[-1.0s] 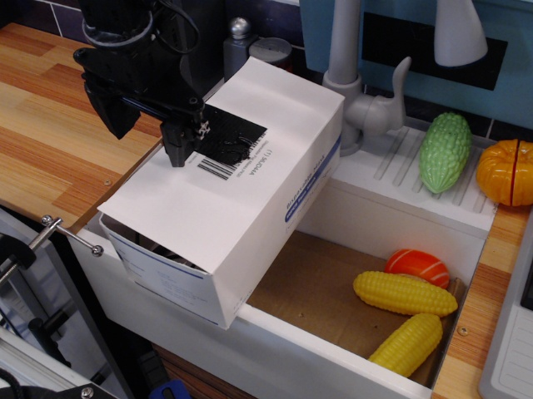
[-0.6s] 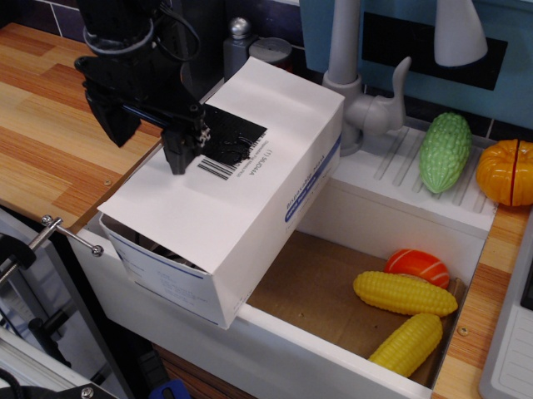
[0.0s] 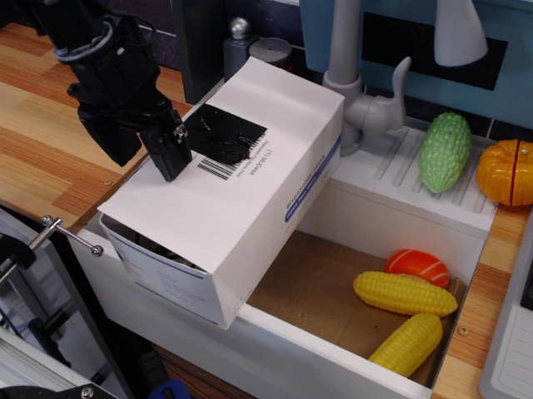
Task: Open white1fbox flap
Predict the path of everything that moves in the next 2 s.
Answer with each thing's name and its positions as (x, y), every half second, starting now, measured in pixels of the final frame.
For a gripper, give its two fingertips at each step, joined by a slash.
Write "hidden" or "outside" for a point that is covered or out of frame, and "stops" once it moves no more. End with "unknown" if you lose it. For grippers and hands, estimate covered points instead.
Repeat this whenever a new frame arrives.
white cardboard box with flap: (227, 190) (229, 190) (240, 195) (259, 195) (263, 203)
black robot gripper: (122, 165)/(170, 180) (141, 169)/(189, 177) (158, 169)/(214, 177) (226, 138)/(280, 162) (306, 125)/(403, 131)

